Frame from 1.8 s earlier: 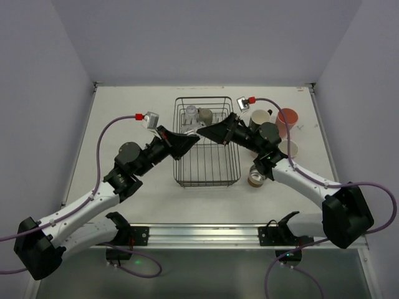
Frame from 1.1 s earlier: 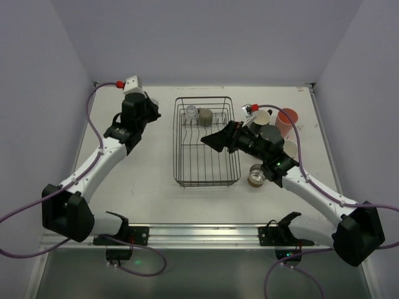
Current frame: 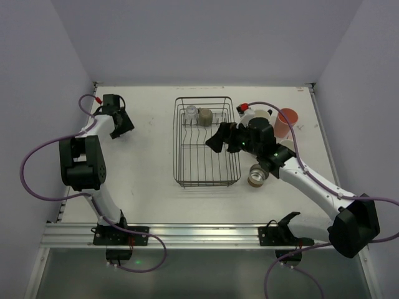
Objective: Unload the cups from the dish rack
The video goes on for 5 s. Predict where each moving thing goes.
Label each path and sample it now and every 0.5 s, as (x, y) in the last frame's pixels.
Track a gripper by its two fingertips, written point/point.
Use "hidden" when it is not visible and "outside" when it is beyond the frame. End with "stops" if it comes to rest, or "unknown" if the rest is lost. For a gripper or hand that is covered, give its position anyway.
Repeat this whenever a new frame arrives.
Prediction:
clear glass cup: (191, 113) (191, 113) (191, 113) (191, 113) (191, 113) hidden hidden (193, 111) (183, 130) (178, 128) (155, 115)
robot's left gripper: (120, 135)/(130, 130) (111, 119)/(129, 109) (141, 122)/(159, 119) (150, 136)/(167, 140) (151, 137)/(169, 144) (150, 137)/(169, 144) (153, 137)/(171, 143) (170, 132)/(181, 133) (180, 130)/(185, 132) (181, 130)/(182, 130) (158, 115)/(160, 115)
robot's right gripper: (207, 142)/(223, 140) (204, 136)/(223, 134) (197, 117)/(210, 114) (186, 111)/(201, 108) (182, 112)/(196, 109) (186, 110)/(195, 108) (187, 104)/(196, 102) (193, 110)/(201, 109) (187, 125)/(191, 125) (183, 124)/(187, 126) (195, 127)/(205, 129)

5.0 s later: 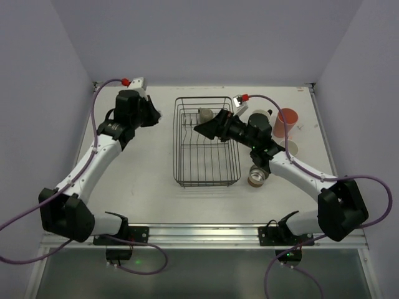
clear glass cup: (155, 115) (147, 131) (145, 134) (145, 135) hidden hidden hidden hidden hidden hidden hidden
small grey-beige mug: (205, 116) (205, 116) (205, 116) (205, 116) (205, 116) (205, 116) (204, 111) (196, 112) (187, 128) (173, 130) (152, 145)
robot's left gripper: (158, 115)/(160, 115) (152, 131)/(153, 131) (145, 136)/(153, 136) (138, 114)/(161, 114) (144, 127)/(165, 131) (151, 136)/(170, 141) (160, 135)/(177, 139) (179, 133)/(187, 135) (184, 131)/(189, 132) (186, 133)/(187, 134) (156, 153)/(157, 153)
robot's right gripper: (195, 127)/(205, 129) (199, 136)/(215, 134) (203, 132)/(221, 131) (201, 115)/(216, 112) (199, 115)/(215, 112) (201, 114)/(213, 112) (201, 104)/(214, 103) (196, 117)/(206, 117) (189, 127)/(193, 128) (184, 127)/(188, 129) (195, 130)/(205, 129)

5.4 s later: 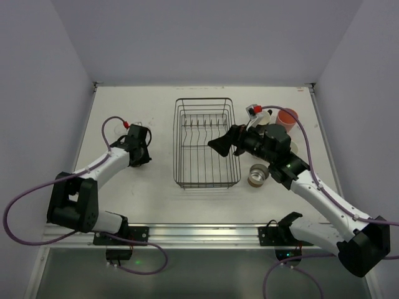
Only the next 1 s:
robot's left gripper: (143, 161)/(145, 161) (136, 160)/(149, 156) (120, 113)/(142, 109)
robot's right gripper: (209, 142)/(223, 138) (214, 144)/(229, 140) (231, 138)/(249, 132)

